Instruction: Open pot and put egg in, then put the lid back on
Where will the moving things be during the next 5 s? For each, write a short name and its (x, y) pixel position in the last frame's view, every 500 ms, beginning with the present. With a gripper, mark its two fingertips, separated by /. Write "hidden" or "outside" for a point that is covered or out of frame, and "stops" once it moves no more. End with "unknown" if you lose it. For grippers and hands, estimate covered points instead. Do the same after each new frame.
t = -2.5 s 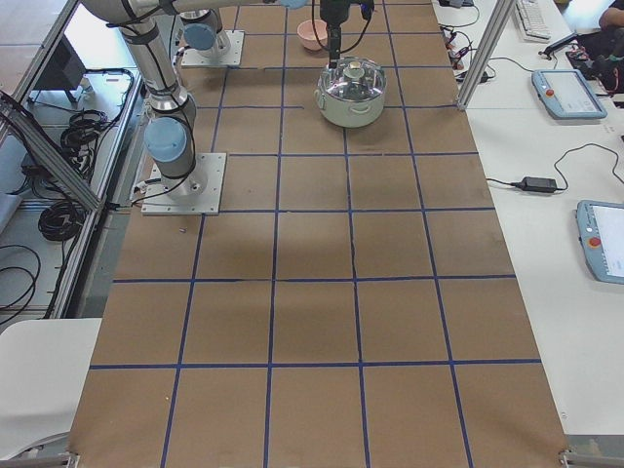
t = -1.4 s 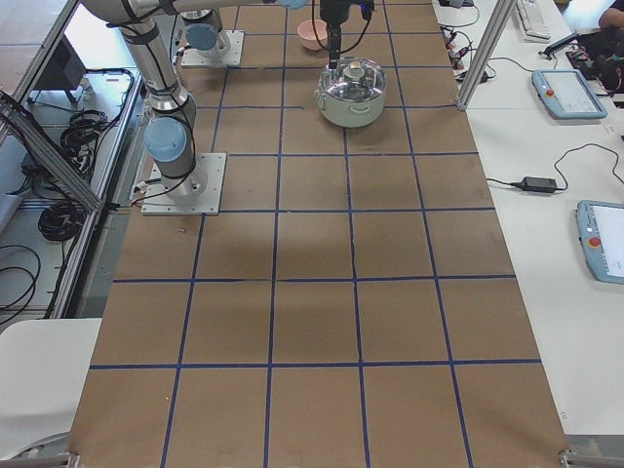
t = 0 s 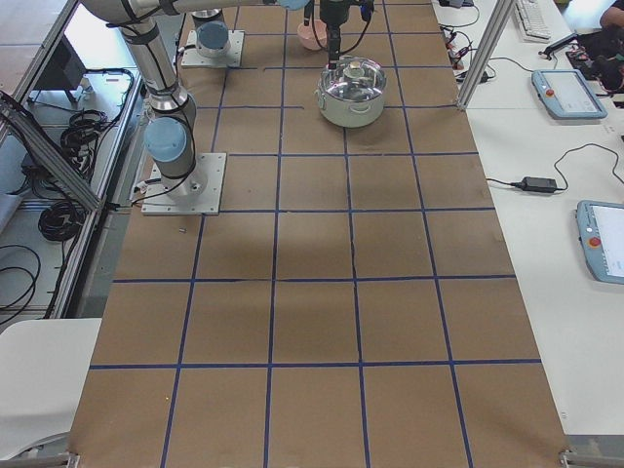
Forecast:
robot's left gripper: (307, 17)/(305, 28) (309, 25)/(307, 35) (310, 29)/(308, 39) (311, 31)/(310, 41) (313, 33)/(311, 43) (313, 34)/(312, 45) (313, 36)/(312, 46) stops
robot's right gripper: (331, 50)/(332, 69) (332, 49)/(334, 68) (337, 51)/(341, 69) (377, 59)/(384, 78) (371, 58)/(376, 75) (358, 61)/(362, 77) (357, 63)/(360, 78) (353, 67)/(355, 79) (352, 68)/(354, 78) (353, 66)/(354, 75) (349, 49)/(350, 59)

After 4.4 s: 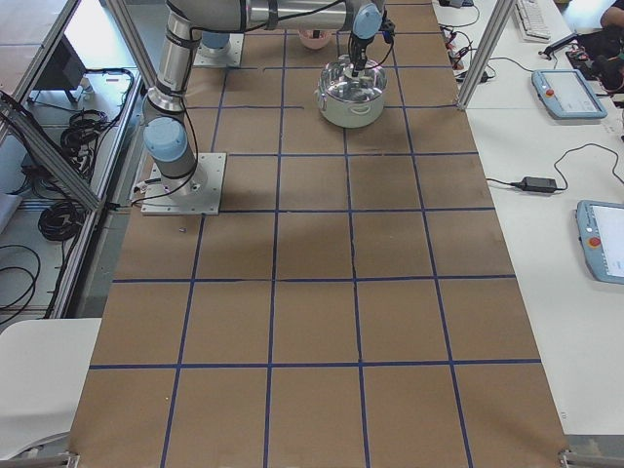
glass pot lid: (352, 79) (344, 74) (336, 70) (328, 65) (326, 66) (325, 68) stops
brown egg: (314, 38) hidden hidden hidden hidden (360, 45) (364, 60) (359, 71) (356, 80) stops
robot's left gripper: (315, 41)/(314, 46) (316, 40)/(315, 45) (320, 33)/(319, 39) (328, 21)/(327, 26) (344, 22)/(345, 27) (361, 45)/(363, 51) (362, 63)/(363, 69) (360, 72)/(361, 79) (355, 75)/(355, 83) (357, 60)/(357, 73) (349, 18)/(350, 32)
robot's right gripper: (352, 68)/(354, 77) (351, 53)/(353, 63) (342, 46)/(343, 57) (328, 47)/(330, 59) (323, 49)/(326, 60) (322, 52)/(326, 63) stops

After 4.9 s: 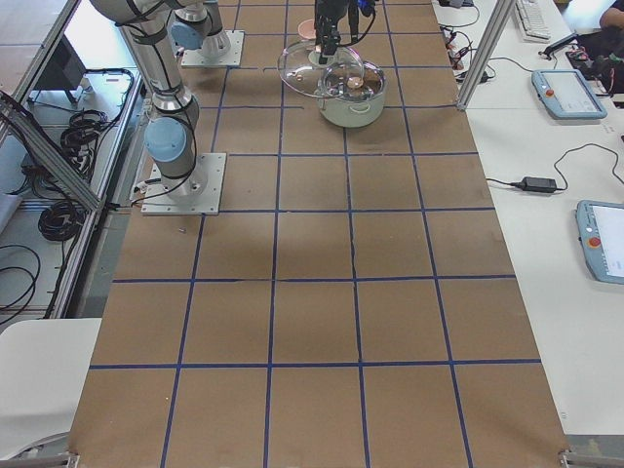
glass pot lid: (321, 68) (320, 68) (320, 68) (328, 70) (338, 73) (348, 76) (355, 74) (355, 76) stops
robot's left gripper: (352, 26)/(353, 40) outside outside stops
robot's right gripper: (318, 52)/(322, 63) (317, 52)/(321, 63) (317, 52)/(321, 63) (317, 53)/(321, 64) (318, 56)/(323, 67) (344, 62)/(350, 72) (353, 61)/(357, 69) (351, 64)/(355, 72) (352, 66)/(356, 75) stops

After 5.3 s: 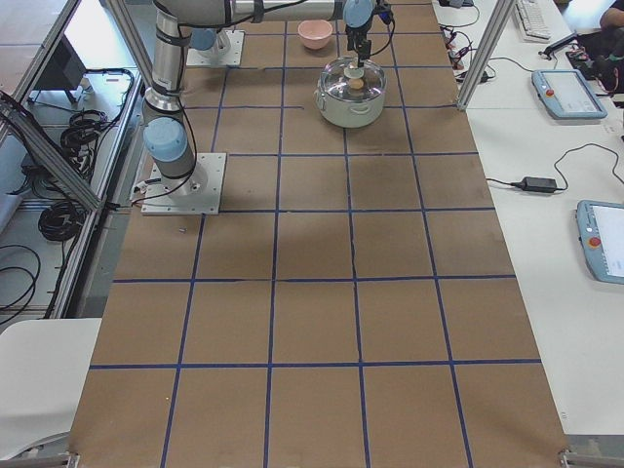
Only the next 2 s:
robot's right gripper: (350, 55)/(359, 70) (339, 27)/(348, 43) (331, 33)/(337, 50) (344, 38)/(347, 57) (342, 40)/(344, 59)

